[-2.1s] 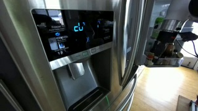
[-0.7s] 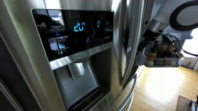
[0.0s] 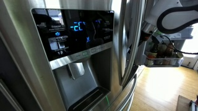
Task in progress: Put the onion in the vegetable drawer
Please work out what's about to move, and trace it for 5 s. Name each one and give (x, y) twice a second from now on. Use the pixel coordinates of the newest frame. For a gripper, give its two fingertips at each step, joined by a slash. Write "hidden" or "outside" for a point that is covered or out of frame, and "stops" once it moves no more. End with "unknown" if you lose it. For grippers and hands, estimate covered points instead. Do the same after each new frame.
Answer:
gripper: (134, 50)/(129, 53) (134, 50)/(129, 53) (134, 49)/(129, 52) (132, 42)/(127, 46) (129, 39)/(122, 43) (125, 39)/(118, 42) (119, 39)/(112, 42) (119, 39)/(112, 42) (121, 37)/(114, 40) (119, 39)/(112, 42) (118, 38)/(111, 41)

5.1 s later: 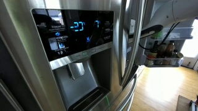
gripper: (118, 37)/(111, 41) (117, 38)/(111, 41) (117, 40)/(111, 43) (116, 41)/(111, 43) (114, 43)/(113, 43) (113, 42)/(113, 42) (114, 39)/(114, 39) (117, 36)/(117, 36) (119, 38)/(119, 38) (122, 43)/(121, 44) (124, 38)/(120, 42)

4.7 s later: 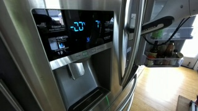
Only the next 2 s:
gripper: (123, 42)/(121, 44) (125, 34)/(119, 39) (129, 33)/(121, 37) (131, 35)/(122, 37) (130, 37)/(122, 38)

